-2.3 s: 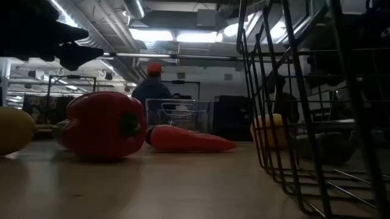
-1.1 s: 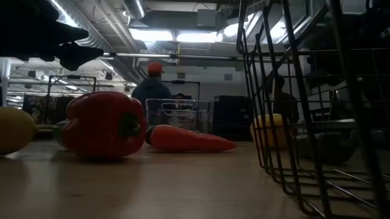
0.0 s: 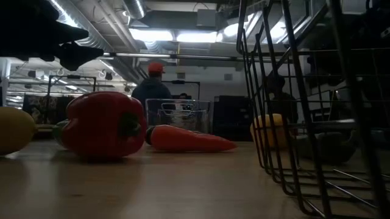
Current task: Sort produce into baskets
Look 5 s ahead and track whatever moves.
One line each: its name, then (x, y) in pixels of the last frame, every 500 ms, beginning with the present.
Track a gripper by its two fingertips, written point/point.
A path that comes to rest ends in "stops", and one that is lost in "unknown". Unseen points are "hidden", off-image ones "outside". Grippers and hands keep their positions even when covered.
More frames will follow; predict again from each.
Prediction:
robot's left gripper: (103, 51)/(87, 35) (103, 52)/(87, 33) (102, 54)/(88, 28) (104, 51)/(96, 26) (105, 32)/(100, 8) (113, 34)/(113, 16) (104, 67)/(104, 57) (96, 95)/(97, 94) (90, 113)/(92, 115) (87, 124)/(86, 129) (90, 132)/(87, 139)

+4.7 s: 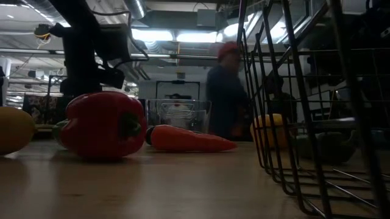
dark avocado: hidden hidden hidden hidden (140, 77) (171, 66) (175, 85) (179, 104) (182, 113) (185, 125) (191, 130)
robot's left gripper: (92, 127)/(90, 133) (90, 133)/(87, 141) (89, 134)/(87, 139) (104, 114)/(102, 117) (135, 83)/(137, 82) (185, 53)/(195, 47) (188, 86)/(200, 82) (179, 116)/(192, 114) (177, 119)/(191, 117) (176, 119)/(192, 117) (186, 106)/(202, 101)

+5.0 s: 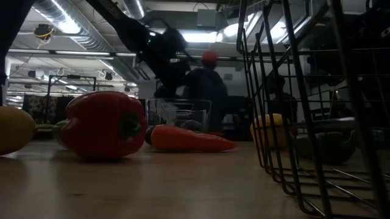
red bell pepper: (105, 125) (105, 125) (105, 125) (105, 125) (105, 125) (105, 125) (109, 125) (112, 126) (114, 126) (115, 126) (126, 110)
robot's left gripper: (186, 106)/(202, 101) (198, 70)/(209, 59) (205, 46)/(206, 22) (174, 58)/(164, 25) (151, 75)/(123, 54) (139, 103)/(101, 88) (135, 120)/(93, 111) (138, 127)/(105, 124) (139, 127)/(111, 125) (139, 127)/(111, 125) (143, 118)/(119, 113)

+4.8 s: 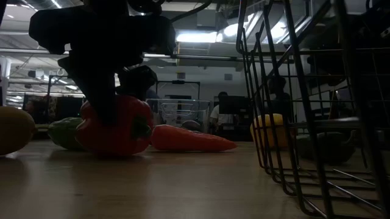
red bell pepper: (115, 125) (144, 88) (154, 97) (165, 105) (173, 116) (172, 125) (173, 128) stops
robot's left gripper: (138, 127)/(113, 125) (163, 89)/(147, 79) (190, 71)/(187, 67) (183, 86)/(188, 87) (175, 115)/(181, 117) (174, 122)/(181, 125) (174, 123)/(182, 125) (179, 106)/(187, 106) (197, 86)/(204, 67) (201, 84)/(203, 69) (195, 115)/(201, 109)

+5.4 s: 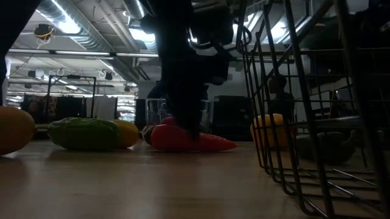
orange carrot: (189, 139) (189, 139) (189, 139) (191, 139) (192, 109) (193, 78) (181, 92) (181, 106) hidden hidden hidden
robot's left gripper: (191, 139)/(195, 139) (188, 150)/(191, 153) (188, 150)/(190, 153) (190, 147)/(191, 146) (199, 106)/(201, 101) (194, 83)/(198, 81) (181, 97)/(185, 96) (181, 111)/(185, 111) (179, 110)/(186, 111) (184, 108)/(191, 108) (184, 108)/(191, 108)
robot's right gripper: (318, 42)/(311, 50) (318, 33)/(311, 42) (321, 28)/(307, 48) (322, 17)/(307, 41) (321, 18)/(306, 42) (321, 18)/(306, 42) (321, 18)/(306, 41) (321, 18)/(306, 41) (321, 18)/(306, 41) (315, 22)/(305, 45) (304, 12)/(301, 36)

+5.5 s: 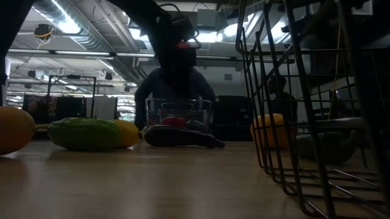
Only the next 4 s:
robot's left gripper: (182, 96)/(189, 96) (182, 81)/(188, 80) (182, 81)/(188, 79) (183, 63)/(188, 59) (175, 50)/(178, 44) (171, 51)/(173, 46) stops
robot's right gripper: (281, 3)/(284, 25) (271, 19)/(275, 37) (265, 33)/(270, 58) (263, 39)/(270, 67) (259, 64)/(279, 92) (269, 73)/(297, 101) (266, 68)/(295, 88) (261, 101)/(294, 114) (254, 105)/(287, 117)

